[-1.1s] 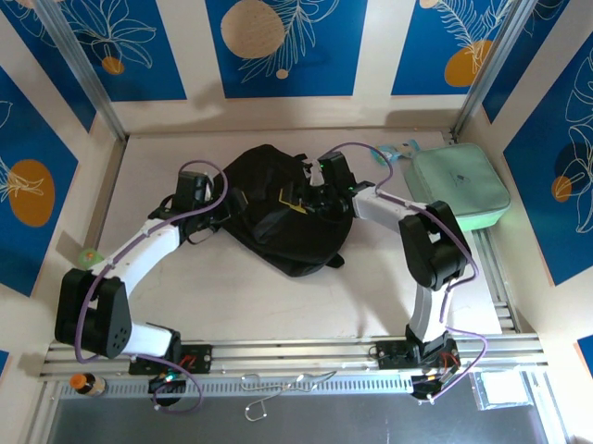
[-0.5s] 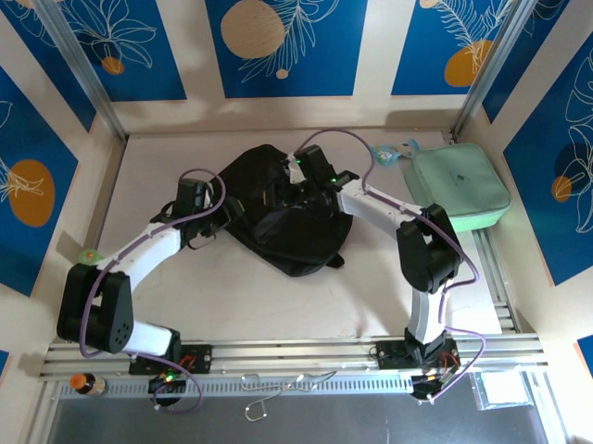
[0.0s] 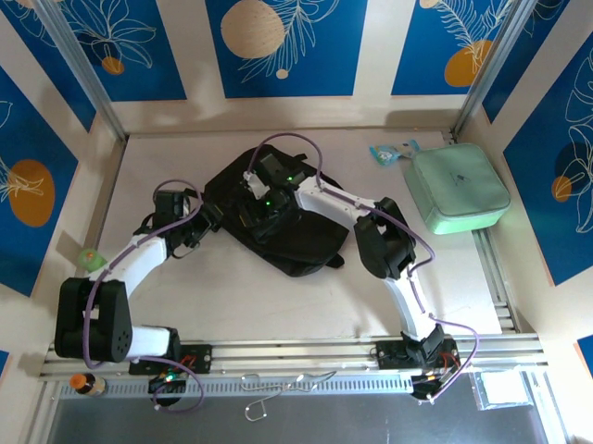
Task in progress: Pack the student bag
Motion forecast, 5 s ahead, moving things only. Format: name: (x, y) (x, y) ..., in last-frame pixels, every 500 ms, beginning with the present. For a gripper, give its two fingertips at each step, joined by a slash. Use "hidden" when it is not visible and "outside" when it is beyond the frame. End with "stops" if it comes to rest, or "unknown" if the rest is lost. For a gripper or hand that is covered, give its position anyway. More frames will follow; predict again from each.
black backpack: (279, 209) (279, 209) (279, 209) (280, 209) (282, 209) (287, 207) (292, 206) stops
robot's left gripper: (203, 231)/(217, 216) (205, 230)/(219, 215) (213, 227)/(223, 215) (243, 222)/(249, 214) (252, 219)/(252, 219) (248, 223)/(249, 222) (248, 213)/(249, 213) (245, 185)/(252, 181) (186, 187)/(218, 178) (146, 237)/(181, 228) (163, 227)/(197, 225)
robot's right gripper: (248, 220)/(260, 215) (250, 224)/(258, 218) (256, 217)/(256, 217) (260, 208)/(261, 207) (263, 207)/(263, 207) (296, 176)/(297, 176) (310, 179)/(311, 179) (322, 188)/(330, 190) (353, 171)/(388, 176) (399, 214)/(432, 224) (386, 213)/(419, 217)

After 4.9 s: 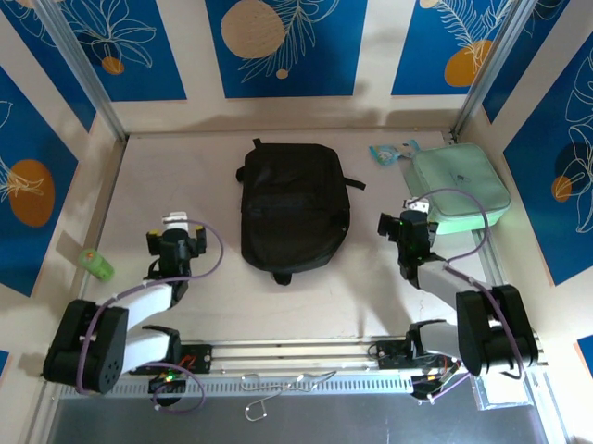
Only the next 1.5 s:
robot's left gripper: (158, 232)/(192, 229) (172, 218)/(204, 219) (170, 212)/(202, 211) (178, 209)/(210, 211)
robot's right gripper: (391, 216)/(424, 222) (377, 207)/(409, 207) stops

